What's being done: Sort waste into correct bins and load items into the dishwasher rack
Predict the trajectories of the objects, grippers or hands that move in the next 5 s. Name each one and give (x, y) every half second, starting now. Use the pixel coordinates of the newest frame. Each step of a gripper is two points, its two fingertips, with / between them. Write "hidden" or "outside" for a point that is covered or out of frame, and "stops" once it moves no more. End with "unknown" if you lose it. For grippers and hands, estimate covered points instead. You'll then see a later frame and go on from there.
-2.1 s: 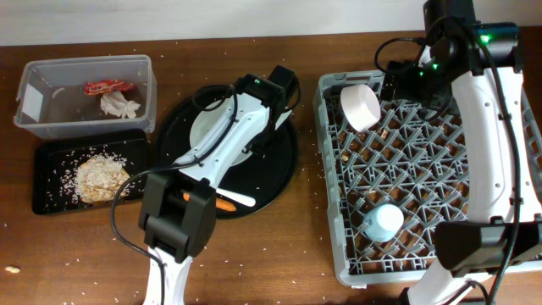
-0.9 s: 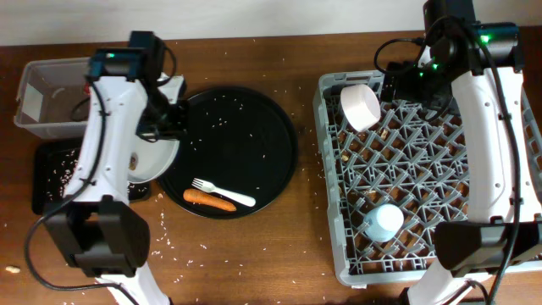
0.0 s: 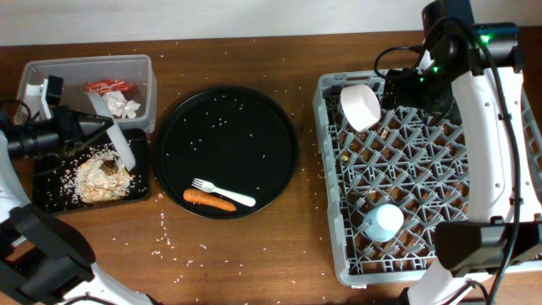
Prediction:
pale grey plate: (112, 130) (192, 113) (231, 128) (236, 133) (233, 134) (293, 128) (385, 119) (430, 134) (432, 173) (432, 180) (432, 180)
robot's left gripper: (113, 122)/(113, 122) (216, 100)/(216, 100) (256, 131)/(267, 135) (170, 78)/(197, 77) (157, 80)/(188, 78) (156, 81)/(187, 78) (156, 78)/(187, 75) (156, 76)/(187, 73) (154, 76)/(189, 73) (139, 81)/(178, 78) (159, 123)/(195, 117)
robot's right gripper: (388, 105)/(435, 114) (388, 103)/(435, 113) (388, 102)/(435, 111) (271, 90)/(308, 91) (260, 133)/(273, 134) (268, 137)/(268, 137) (450, 85)/(450, 85) (464, 110)/(467, 109) (404, 89)/(446, 92) (259, 154)/(291, 136) (307, 119)/(338, 117)

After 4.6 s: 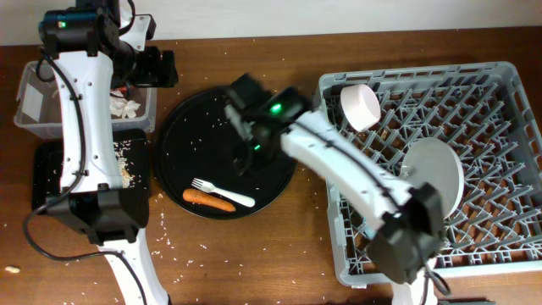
orange carrot: (209, 200) (209, 200) (209, 200) (204, 200) (198, 190) (193, 173) (180, 153) (134, 168) (116, 177) (116, 182) (116, 182)
round black tray: (226, 152) (226, 152) (226, 152) (231, 158) (234, 162) stops
robot's left gripper: (137, 81)/(177, 79) (180, 152)/(211, 148) (191, 206)/(213, 197) (190, 199)/(206, 192) (187, 191)/(201, 186) (189, 196)/(197, 193) (172, 145)/(181, 142) (103, 164)/(110, 158) (109, 174)/(115, 167) (85, 176)/(111, 145) (94, 168)/(129, 144)
robot's right gripper: (242, 172)/(271, 151) (332, 114)/(363, 116) (339, 112)/(372, 115) (339, 112)/(372, 115) (340, 112)/(373, 116) (340, 113)/(373, 115) (338, 114)/(375, 117) (338, 114)/(375, 117) (339, 118)/(376, 121) (331, 116)/(365, 117) (206, 180)/(234, 164)

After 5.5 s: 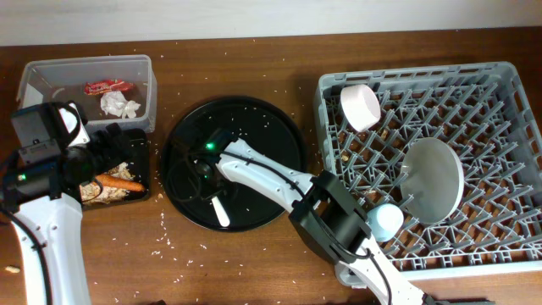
white plastic fork: (213, 197) (242, 166) (306, 116) (341, 120) (333, 141) stops
robot's left gripper: (87, 162)/(127, 140) (86, 160)/(126, 138) (143, 148)/(181, 137) (180, 139)/(218, 135) (181, 124)/(220, 120) stops
robot's right gripper: (207, 193)/(217, 187) (220, 173)/(220, 172) (318, 85)/(319, 85) (339, 113)/(351, 113) (336, 88)/(381, 85) (347, 81)/(396, 83) (353, 61)/(405, 52) (383, 128)/(431, 121) (377, 186)/(419, 181) stops

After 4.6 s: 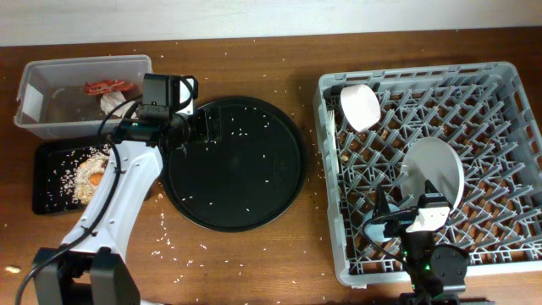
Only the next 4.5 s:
robot's left gripper: (181, 124)/(220, 121) (181, 124)/(220, 121) (172, 129)/(212, 124) (164, 124)/(207, 124) (144, 156)/(192, 161) (134, 194)/(181, 193) stops

